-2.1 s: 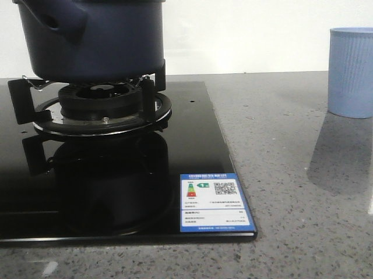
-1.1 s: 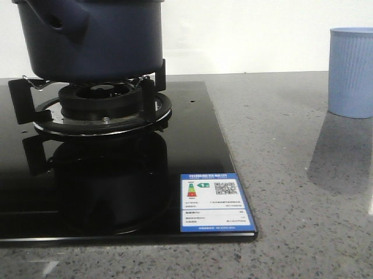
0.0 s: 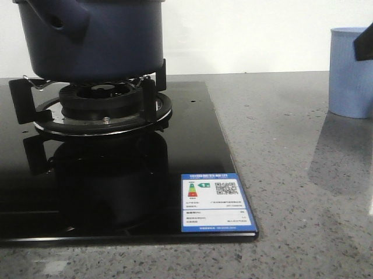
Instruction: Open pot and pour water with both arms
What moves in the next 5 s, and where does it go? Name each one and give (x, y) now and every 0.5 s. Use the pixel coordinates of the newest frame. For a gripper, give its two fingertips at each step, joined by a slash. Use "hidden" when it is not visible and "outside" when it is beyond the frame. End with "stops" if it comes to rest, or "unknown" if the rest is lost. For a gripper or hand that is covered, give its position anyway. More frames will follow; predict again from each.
light blue ribbed cup: (354, 73) (355, 73) (356, 72) (357, 71) (344, 53) (300, 15) (261, 0) hidden hidden hidden hidden
right black gripper: (355, 51)/(372, 49) (347, 61)/(372, 59) (339, 71)/(372, 69) (332, 80)/(372, 77) (320, 64)/(365, 59) (302, 37)/(352, 31) outside outside outside outside outside

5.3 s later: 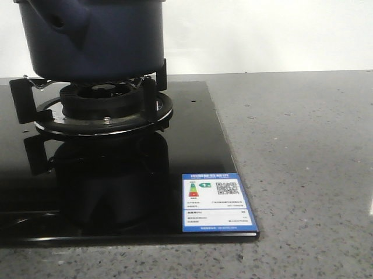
light blue ribbed cup: hidden hidden hidden hidden hidden (372, 0) (360, 34) (348, 68) stops
right black gripper: outside outside outside outside outside (356, 0)/(372, 0) (342, 40)/(372, 37) (328, 80)/(372, 74) (323, 74)/(372, 69) (346, 65)/(372, 63) outside

